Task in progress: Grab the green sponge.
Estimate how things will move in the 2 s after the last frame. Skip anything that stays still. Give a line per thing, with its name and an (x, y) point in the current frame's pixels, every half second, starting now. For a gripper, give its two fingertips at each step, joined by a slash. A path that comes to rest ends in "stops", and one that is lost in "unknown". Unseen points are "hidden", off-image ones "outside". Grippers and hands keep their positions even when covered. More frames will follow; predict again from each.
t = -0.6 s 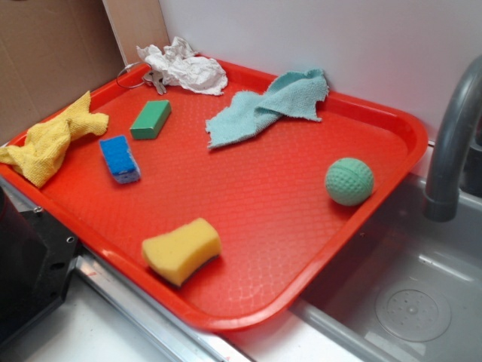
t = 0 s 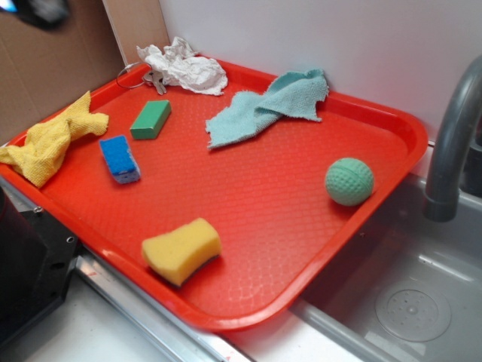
yellow sponge with dark green scouring pad: (182, 252) (182, 252) (184, 255) (183, 257) (171, 244)
robot's right gripper: (29, 21)/(67, 34) (177, 173)/(227, 202) (177, 241)/(215, 280) (194, 266)/(220, 301) (145, 184)/(164, 203)

